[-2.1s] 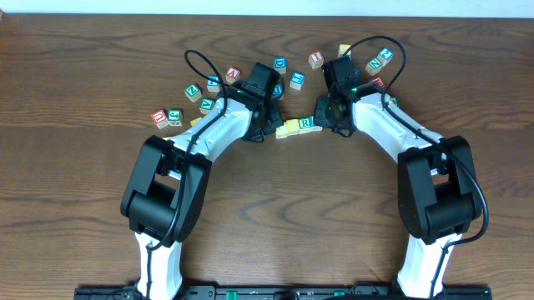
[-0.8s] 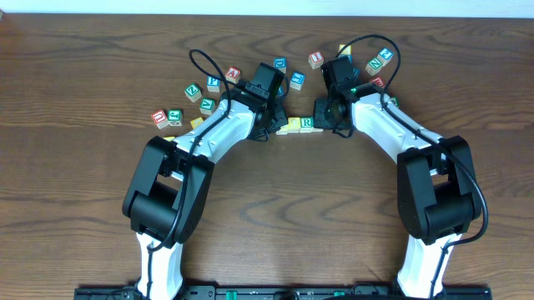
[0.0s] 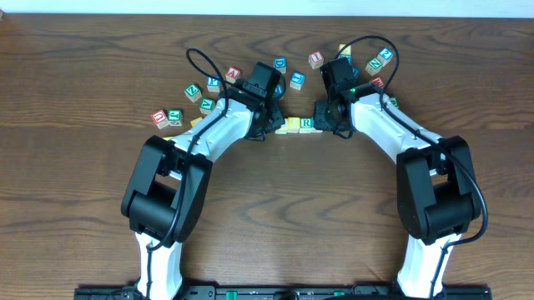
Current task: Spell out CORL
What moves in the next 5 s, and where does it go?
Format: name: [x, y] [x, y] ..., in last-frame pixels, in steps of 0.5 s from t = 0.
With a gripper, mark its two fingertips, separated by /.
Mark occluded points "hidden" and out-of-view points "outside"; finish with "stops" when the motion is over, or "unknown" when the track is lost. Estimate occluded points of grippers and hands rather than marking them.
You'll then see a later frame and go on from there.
robot's left gripper: [265, 123]/[273, 121] [261, 125]/[269, 122] [257, 121]/[264, 119] [217, 95]/[225, 93] [167, 93]/[176, 90] stops
robot's right gripper: [325, 121]/[327, 121] [322, 122]/[325, 122] [326, 120]/[329, 120] [319, 91]/[319, 91] [290, 89]/[290, 89] [286, 100]/[286, 100] [285, 108]/[285, 108] [284, 110]/[284, 110] stops

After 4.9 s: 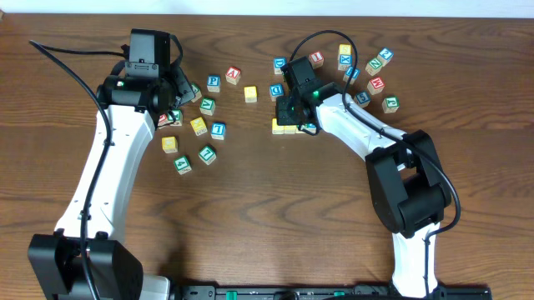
robot's right gripper: [286, 114]/[286, 114] [286, 114]/[286, 114] [285, 112]/[286, 112] [292, 110]/[293, 110] [296, 110]/[296, 110] [297, 112]/[297, 112] [297, 113]/[297, 113] [298, 114]/[298, 114] [307, 108]/[307, 108] stops

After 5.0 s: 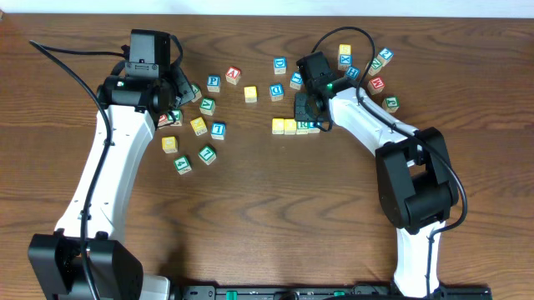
robot's left gripper: [167, 93]/[175, 90] [167, 93]/[175, 90] [167, 93]/[175, 90] [167, 93]/[175, 90] [167, 94]/[176, 91] [167, 94]/[176, 91] [167, 94]/[176, 91] [167, 94]/[176, 91] [166, 94]/[175, 92] [138, 94]/[157, 93] [103, 113]/[158, 111]
robot's right gripper: [309, 111]/[309, 111] [309, 113]/[309, 113] [308, 108]/[312, 108] [328, 115]/[328, 115] [329, 122]/[329, 122] [327, 124]/[327, 124] [322, 125]/[322, 125] [318, 125]/[318, 125] [331, 104]/[334, 104] [387, 96]/[406, 98] [417, 118]/[475, 127]

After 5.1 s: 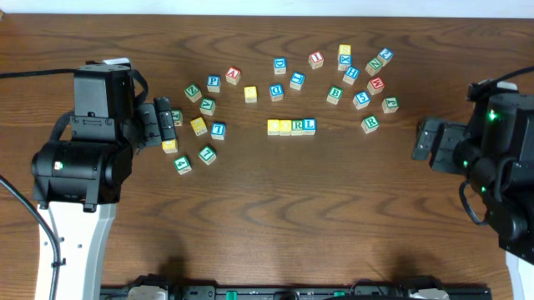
robot's left gripper: [103, 113]/[157, 111] [103, 113]/[157, 111] [103, 114]/[157, 111] [102, 114]/[156, 111] [102, 114]/[156, 111] [102, 114]/[156, 111] [102, 116]/[156, 113] [74, 122]/[130, 108] [102, 170]/[149, 158] [112, 179]/[157, 168] [112, 179]/[157, 168]
robot's right gripper: [419, 123]/[477, 132] [419, 140]/[477, 148] [441, 121]/[496, 136] [396, 162]/[440, 168] [392, 168]/[434, 173] stops

